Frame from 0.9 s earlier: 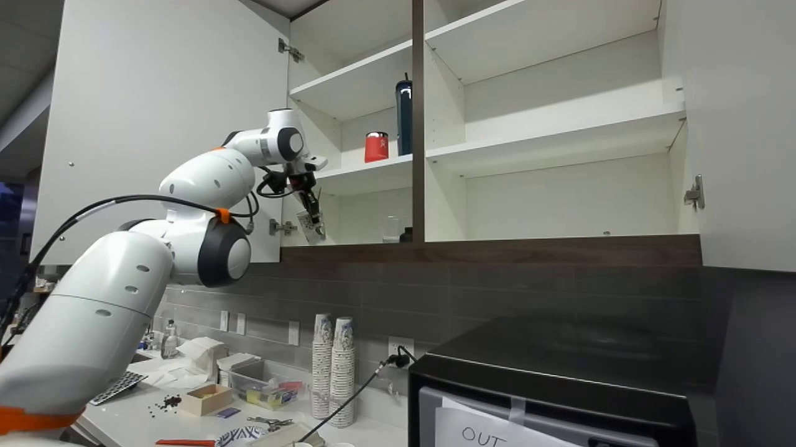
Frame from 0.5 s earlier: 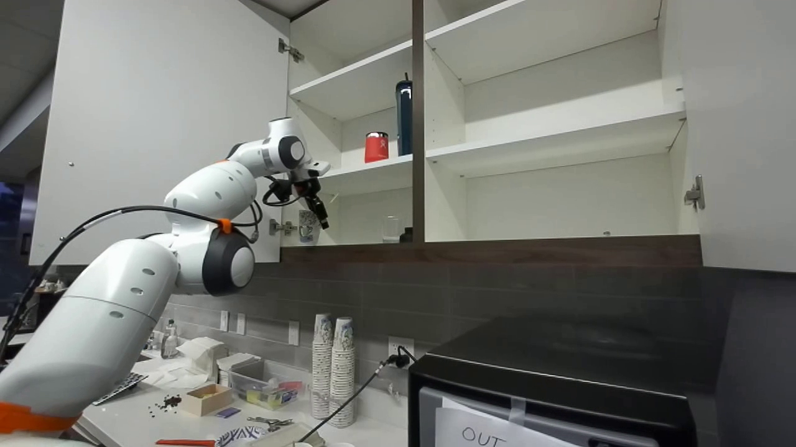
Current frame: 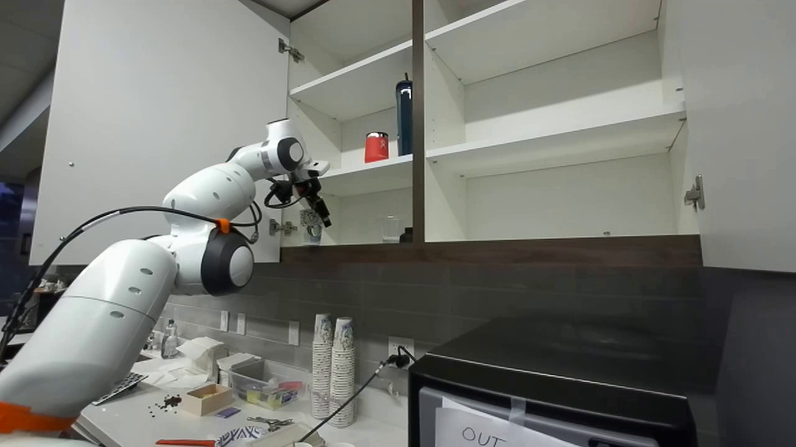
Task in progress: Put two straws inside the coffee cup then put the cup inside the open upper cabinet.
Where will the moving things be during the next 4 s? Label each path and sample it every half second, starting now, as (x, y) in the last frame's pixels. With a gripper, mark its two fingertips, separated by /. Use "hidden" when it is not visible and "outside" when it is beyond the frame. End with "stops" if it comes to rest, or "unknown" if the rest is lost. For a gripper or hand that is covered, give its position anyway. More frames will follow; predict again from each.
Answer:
gripper: (330, 226)/(322, 218) (331, 229)/(325, 224) (330, 224)/(330, 223) (327, 220)/(327, 220) (328, 224)/(322, 220) (329, 220)/(318, 213) (329, 210)/(317, 204) (323, 204)/(311, 200) (316, 201)/(299, 203)

